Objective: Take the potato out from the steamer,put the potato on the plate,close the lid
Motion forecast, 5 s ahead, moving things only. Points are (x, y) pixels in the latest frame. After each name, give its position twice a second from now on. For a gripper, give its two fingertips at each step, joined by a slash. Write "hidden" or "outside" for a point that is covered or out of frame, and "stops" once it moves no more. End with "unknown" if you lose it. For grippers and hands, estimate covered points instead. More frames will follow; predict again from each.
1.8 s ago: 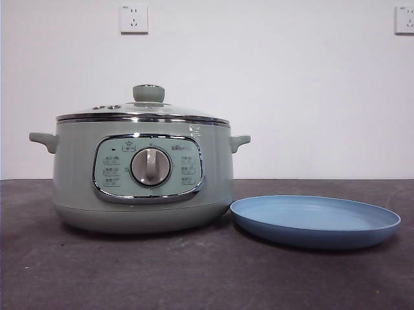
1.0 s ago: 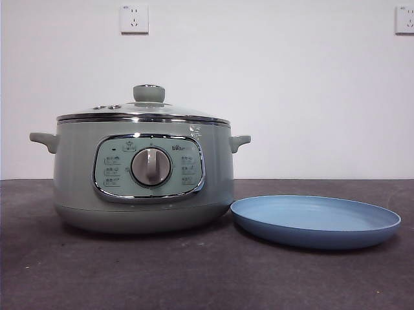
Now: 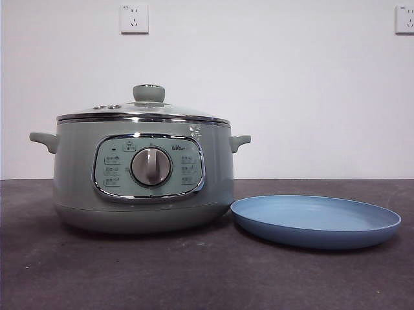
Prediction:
glass lid with knob: (144, 108) (144, 108) (144, 108) (144, 108) (144, 108) (144, 108) (125, 63) hidden hidden hidden hidden
left gripper: outside outside (121, 59)/(159, 34) (130, 84)/(169, 66) (140, 102)/(171, 94) (143, 101)/(165, 97) (122, 49)/(147, 44) outside outside outside outside
right gripper: outside outside outside outside outside outside (365, 0)/(395, 18) (258, 0)/(299, 38) (140, 38)/(196, 76) (121, 111)/(178, 125) (123, 159)/(178, 163)

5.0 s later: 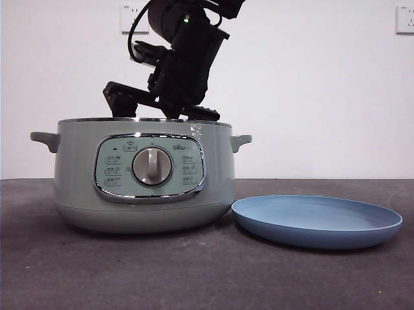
glass lid with knob: hidden hidden hidden hidden hidden hidden (76, 0) (102, 37) (136, 87) (144, 104) (143, 107)
orange-brown potato: hidden (155, 117) (226, 46) (304, 99) (320, 182) (320, 204) stops
left gripper: outside outside outside outside outside outside outside outside (134, 74)/(157, 69) (142, 98)/(163, 94) (141, 101)/(164, 95)
right gripper: (123, 160)/(178, 164) (129, 124)/(176, 128) (202, 41)/(248, 43) (277, 97)/(327, 96) (291, 181)/(343, 179) (291, 203)/(342, 201) (286, 188)/(342, 192) outside outside outside outside

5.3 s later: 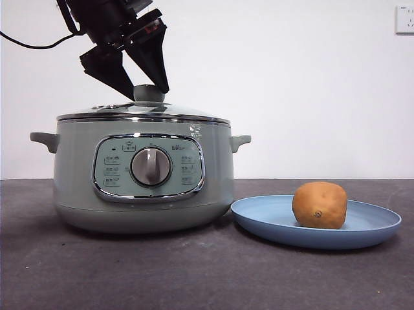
left gripper: (139, 102)/(167, 92) (106, 39)/(145, 15) outside outside outside outside outside outside outside outside outside

